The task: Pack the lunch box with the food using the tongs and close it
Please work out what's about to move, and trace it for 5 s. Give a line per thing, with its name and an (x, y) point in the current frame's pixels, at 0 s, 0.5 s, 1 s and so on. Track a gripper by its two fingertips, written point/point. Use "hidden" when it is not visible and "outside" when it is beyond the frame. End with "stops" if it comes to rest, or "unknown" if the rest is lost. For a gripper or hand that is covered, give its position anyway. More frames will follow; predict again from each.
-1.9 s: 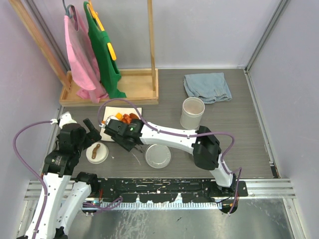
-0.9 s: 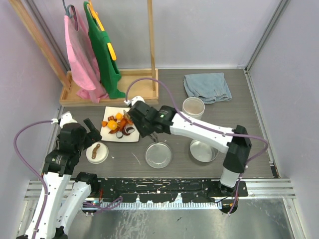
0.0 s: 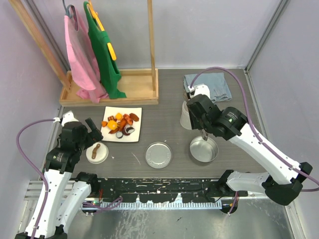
metal tongs: (196, 117) (200, 124) (198, 123) (195, 120) (170, 125) (148, 136) (140, 138) stops
robot's right gripper: (194, 120)/(202, 118) (199, 127)/(207, 125) (197, 128)/(206, 126) (192, 124)/(202, 122) (166, 130)/(174, 126) (147, 142)/(155, 136) (141, 145)/(148, 138) (140, 145)/(147, 138) (141, 145)/(147, 139) (142, 144)/(147, 139) (145, 143)/(150, 138)

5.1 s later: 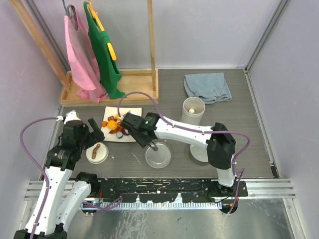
metal tongs: (141, 137) (143, 135) (151, 125) (183, 107) (204, 119) (202, 128) (200, 129) (197, 126) (182, 120) (158, 127) (149, 128)
sushi roll piece: (127, 130) (128, 129) (136, 109) (175, 81) (198, 89) (195, 105) hidden hidden hidden hidden (193, 113)
robot's right gripper: (145, 143)/(150, 138) (145, 141)/(149, 137) (150, 131)/(155, 128) (183, 112)/(189, 110) (202, 121)/(208, 120) (200, 130)/(207, 129) (199, 132)/(206, 130) (197, 130)/(205, 128) (176, 124)/(184, 121) (154, 134)/(161, 131) (147, 133)/(153, 129)

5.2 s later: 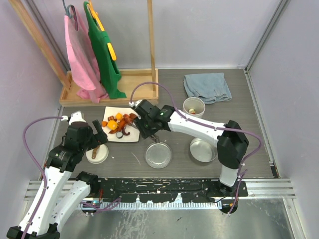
metal tongs: (144, 128) (142, 129) (142, 129) (140, 128) (139, 128) (143, 133) (145, 133) (143, 134) stops
robot's right gripper: (143, 136)/(149, 132) (143, 137)/(149, 133) (142, 136)/(148, 132) (140, 137)/(146, 133) (140, 136)/(146, 133) (145, 140)/(149, 137) (147, 142)/(152, 139) (142, 139)/(147, 135) (141, 142)/(148, 137) (139, 142)/(147, 138) (140, 142)/(146, 140)

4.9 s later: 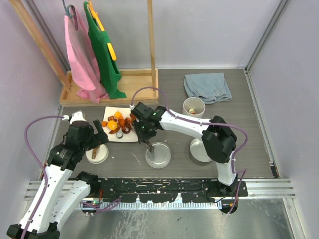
metal tongs: (141, 135) (137, 134) (131, 132) (126, 132) (123, 133) (119, 135) (120, 134) (147, 123) (182, 117) (197, 123) (197, 122)
yellow corn piece: (112, 125) (112, 125) (112, 125) (111, 127) (109, 129) (107, 130) (109, 129) (135, 108) (171, 94) (190, 101) hidden
orange-brown chicken wing: (121, 123) hidden hidden hidden hidden hidden hidden hidden (130, 123) stops
robot's left gripper: (88, 142)/(106, 135) (88, 142)/(106, 135) (87, 142)/(105, 135) (83, 142)/(100, 133) (84, 142)/(101, 134) (83, 142)/(101, 134) (84, 142)/(101, 134) (83, 141)/(102, 133) (85, 135)/(104, 131) (85, 135)/(104, 131) (87, 139)/(105, 135)
robot's right gripper: (140, 142)/(145, 140) (142, 139)/(146, 138) (136, 136)/(142, 133) (129, 137)/(135, 132) (125, 137)/(132, 131) (122, 142)/(129, 135) (123, 141)/(127, 137) (137, 133)/(142, 130) (180, 120)/(187, 119) (197, 128)/(204, 127) (193, 125)/(203, 124)

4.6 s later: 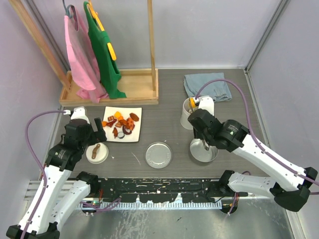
metal tongs: (199, 124) (196, 121) (174, 116) (153, 118) (145, 126) (135, 128) (135, 128) (136, 128) (138, 127) (152, 114) (179, 100)
yellow corn piece: (192, 103) hidden hidden hidden hidden (188, 112) (188, 112) (188, 112) (188, 112) hidden hidden
red sausage: (124, 123) (124, 123) (124, 123) (124, 123) (124, 123) (124, 123) (124, 123) (125, 121) (126, 120) (140, 101) (172, 85)
robot's left gripper: (85, 136)/(104, 132) (90, 141)/(108, 136) (91, 140)/(109, 136) (90, 140)/(108, 136) (85, 139)/(103, 134) stops
robot's right gripper: (197, 129)/(205, 127) (192, 122)/(202, 122) (172, 122)/(181, 122) (151, 124)/(159, 121) (145, 133)/(152, 128) (136, 136)/(143, 131) (137, 134)/(142, 130) (138, 134)/(142, 131) (139, 133)/(143, 130) (148, 121)/(154, 119) (177, 103)/(183, 103)

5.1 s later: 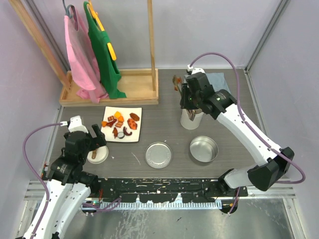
metal tongs: (184, 98) (200, 104) (203, 111) (205, 115) (202, 111) (197, 108) (160, 114) (135, 121) (128, 119) stops
red sausage: (177, 83) (194, 90) (196, 98) (197, 104) hidden hidden hidden (195, 109) stops
robot's right gripper: (182, 103)/(188, 103) (206, 113)/(212, 113) (203, 119)/(209, 119) (203, 122)/(209, 121) (202, 121)/(210, 121) (193, 112)/(201, 113) (157, 120)/(164, 118) (135, 127)/(142, 124) (127, 123)/(134, 120) (128, 126)/(134, 123) (128, 127)/(133, 124)

